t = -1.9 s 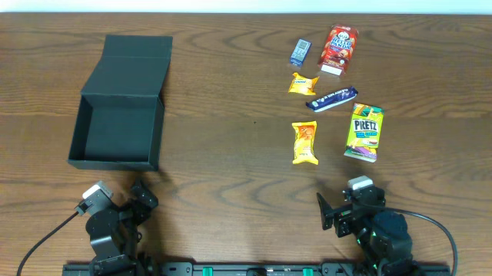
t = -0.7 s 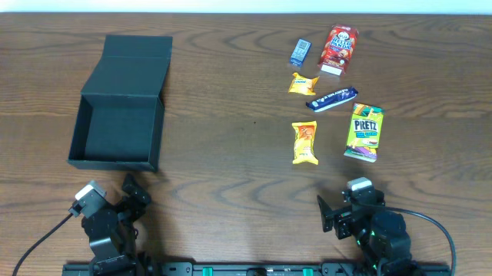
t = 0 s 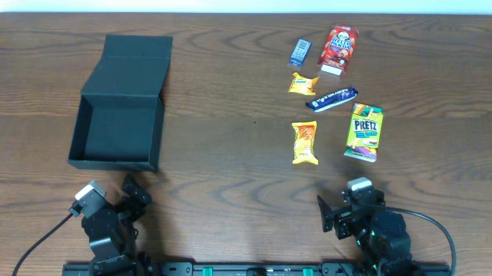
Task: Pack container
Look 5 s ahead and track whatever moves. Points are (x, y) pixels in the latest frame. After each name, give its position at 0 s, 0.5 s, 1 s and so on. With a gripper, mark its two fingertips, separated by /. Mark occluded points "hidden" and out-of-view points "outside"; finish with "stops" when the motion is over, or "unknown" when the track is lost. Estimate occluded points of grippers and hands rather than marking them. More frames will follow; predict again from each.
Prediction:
black box with hinged lid: (122, 103) (122, 103) (122, 103) (122, 103) (122, 103) (122, 103) (122, 103) (123, 103) (127, 101) (171, 102) (214, 103)
left gripper: (128, 175)/(125, 181) (128, 175)/(125, 181) (144, 170)/(110, 179) (148, 157)/(89, 170) (137, 127)/(76, 136) (158, 118)/(109, 120) (165, 122)/(134, 121) (161, 123)/(154, 123) (168, 119)/(161, 119) (212, 119)/(200, 119) (256, 120)/(238, 119)

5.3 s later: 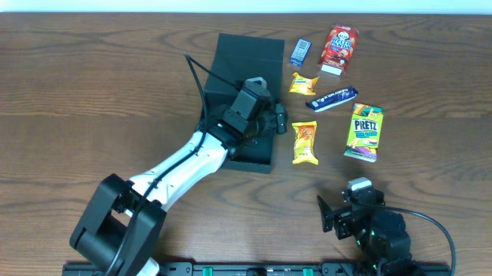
left gripper: (282, 120)/(261, 119) (250, 116)/(221, 113) (218, 127)/(189, 122) (214, 130)/(192, 125) (211, 129)/(196, 127) (218, 127)/(196, 126) (220, 123)/(177, 119) (208, 127)/(149, 118) (201, 144)/(138, 132) (198, 153)/(133, 140) (194, 162)/(129, 148)
right gripper: (319, 196)/(369, 189) (319, 196)/(369, 189) (319, 196)/(369, 189) (319, 196)/(369, 189) (319, 196)/(369, 189) (319, 196)/(369, 189) (319, 196)/(369, 189) (318, 194)/(369, 188) (318, 184)/(371, 179) (326, 155)/(382, 154) (334, 126)/(392, 130)

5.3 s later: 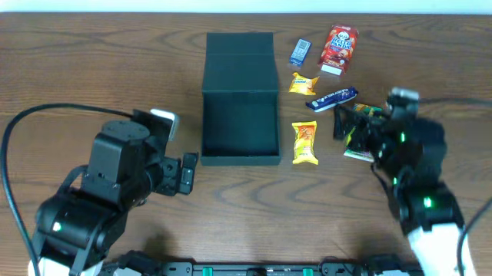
green Pretz box: (364, 132) (364, 132) (364, 132) (364, 132) (364, 132) (364, 132) (364, 132) (364, 132) (365, 130) (351, 123) (307, 110)
left gripper: (191, 168)/(127, 153) (175, 181)/(108, 169) stops
right gripper: (338, 109)/(398, 115) (338, 61)/(392, 71) (331, 35)/(378, 48) (332, 50)/(374, 61) (338, 72)/(381, 85) (344, 94)/(388, 109) (347, 113)/(394, 129) (347, 116)/(389, 130) (351, 115)/(387, 127) (336, 110)/(373, 119) (293, 103)/(328, 105)

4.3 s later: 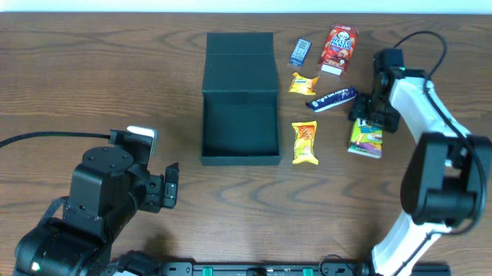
green Pretz box: (368, 128) (325, 115) (271, 107) (231, 108) (219, 120) (220, 128) stops
right gripper: (353, 113)/(391, 124) (310, 106)/(346, 111) (256, 102)/(292, 101) (217, 104)/(252, 101) (204, 111)/(239, 111) (205, 106)/(250, 106) (254, 67)/(300, 72) (298, 49)/(344, 59) (312, 42)/(354, 56) (320, 37)/(361, 52) (326, 23)/(364, 39)

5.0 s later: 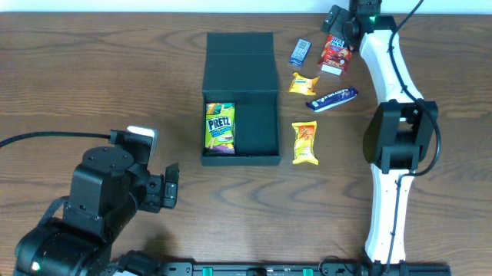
red Hello Panda box: (338, 50) (338, 50) (340, 51) (341, 51) (341, 51) (341, 51) (341, 52) (341, 37) (314, 51) (264, 94) (259, 105)
right gripper: (326, 23)/(364, 39) (325, 33)/(361, 48) (323, 42)/(359, 56) (323, 46)/(358, 60) (323, 49)/(358, 61) (323, 52)/(357, 62) (325, 53)/(356, 62) (325, 39)/(356, 46) (298, 51)/(330, 55) (248, 90)/(281, 88) (243, 103)/(276, 101)

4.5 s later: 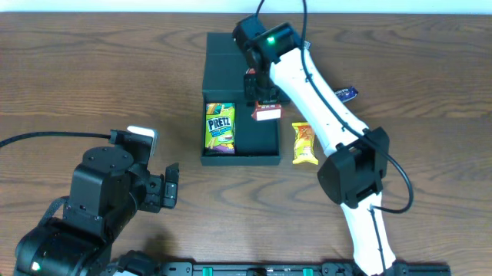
red Hello Panda box: (264, 94) (259, 105) (254, 116) (250, 126) (250, 127) (251, 132) stops
right gripper: (248, 90)/(281, 88) (243, 103)/(276, 101) (238, 116)/(271, 114) (233, 129)/(266, 127) (234, 130)/(266, 128) (231, 133)/(269, 132) (235, 133)/(268, 132) (243, 135)/(266, 134) (250, 136)/(265, 136) (251, 136)/(264, 136) (250, 124)/(267, 123)

